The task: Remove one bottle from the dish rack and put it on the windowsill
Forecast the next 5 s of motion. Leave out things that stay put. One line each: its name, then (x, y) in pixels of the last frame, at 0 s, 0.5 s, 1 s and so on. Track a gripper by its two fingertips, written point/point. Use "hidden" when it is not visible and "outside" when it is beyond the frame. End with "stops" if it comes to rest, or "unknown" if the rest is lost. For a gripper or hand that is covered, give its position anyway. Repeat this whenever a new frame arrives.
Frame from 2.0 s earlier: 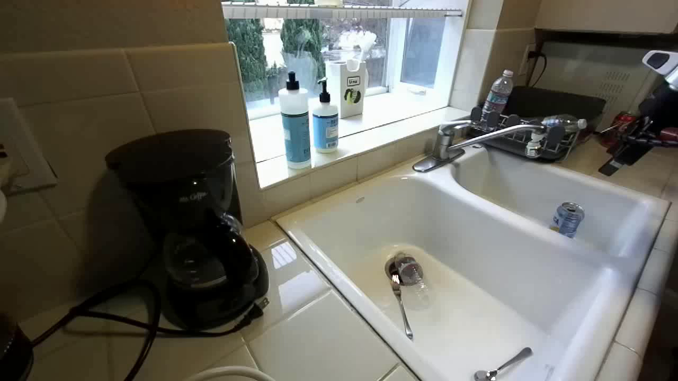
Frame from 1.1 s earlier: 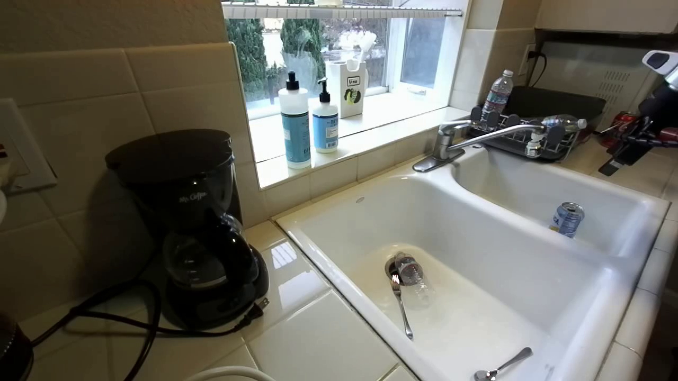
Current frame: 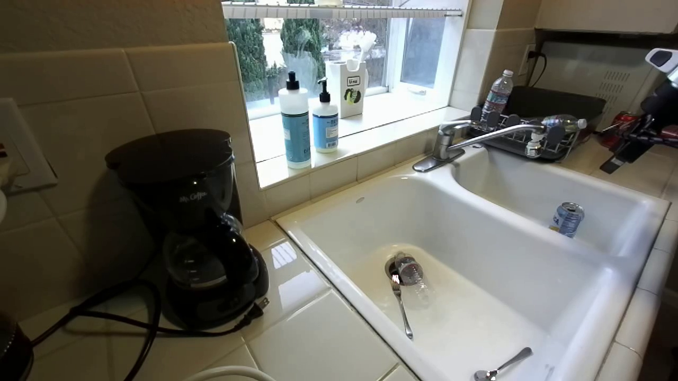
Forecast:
gripper: (612, 152)/(605, 170) (655, 105)/(638, 118) outside/(677, 54) outside/(676, 53) outside/(672, 60) (647, 68)/(635, 73) (634, 95)/(619, 103) (614, 107)/(600, 113) (598, 121)/(584, 126) (599, 120)/(585, 124) (590, 118)/(580, 123)

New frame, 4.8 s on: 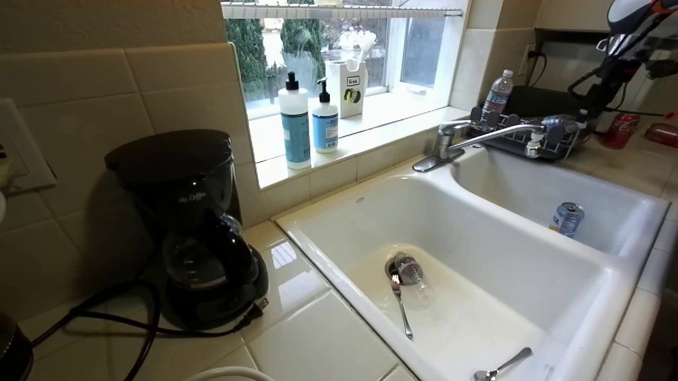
clear plastic water bottle: (552, 125) (552, 125) (552, 125) (550, 125) (563, 106) (578, 77) (541, 35) (513, 29) (489, 36) (475, 44) (453, 60)
gripper: (592, 118)/(580, 123) (585, 120)/(578, 125) (583, 127)/(575, 131) (582, 127)/(578, 129) (586, 121)/(583, 123) (626, 75)/(622, 79) (584, 36)/(582, 40) (530, 32)/(531, 36) (516, 52)/(517, 55) (516, 51)/(517, 54) (486, 68)/(483, 68)

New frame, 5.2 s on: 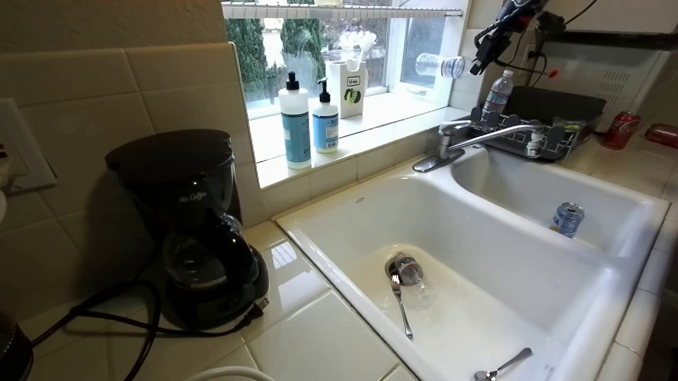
clear plastic water bottle: (442, 67) (434, 85) (430, 92) (423, 99) (418, 104) (416, 107) (414, 110) stops
gripper: (478, 74)/(474, 74) (465, 95)/(461, 95) (458, 95)/(453, 96) (442, 105)/(437, 106) (436, 111)/(430, 113) (434, 115)/(429, 117) (430, 116)/(425, 118) (429, 117)/(424, 120) (436, 114)/(424, 119) (449, 96)/(434, 101) (467, 74)/(451, 78)

